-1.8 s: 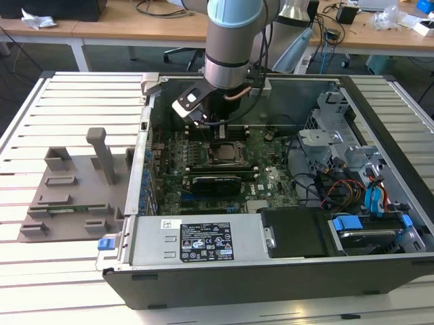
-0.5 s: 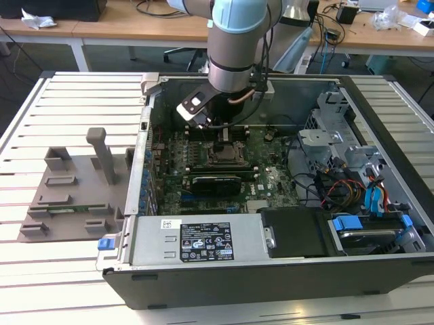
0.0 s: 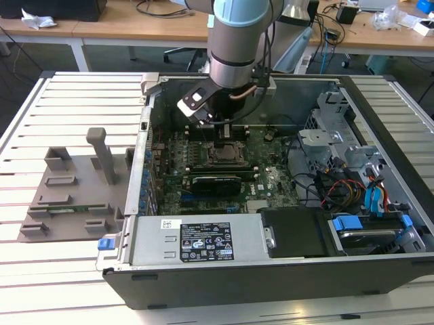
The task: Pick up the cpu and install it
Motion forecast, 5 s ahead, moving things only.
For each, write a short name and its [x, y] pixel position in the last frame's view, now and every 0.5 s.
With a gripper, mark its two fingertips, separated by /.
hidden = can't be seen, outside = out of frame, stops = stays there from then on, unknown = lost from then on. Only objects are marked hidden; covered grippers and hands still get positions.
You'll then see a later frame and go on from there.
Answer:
gripper: [218, 147]/[218, 147] [219, 145]/[219, 145] [219, 143]/[219, 143] [219, 141]/[219, 141] [219, 137]/[219, 137] [220, 133]/[220, 133] [220, 131]/[220, 131] [220, 128]/[220, 128] [221, 120]/[221, 120] stops

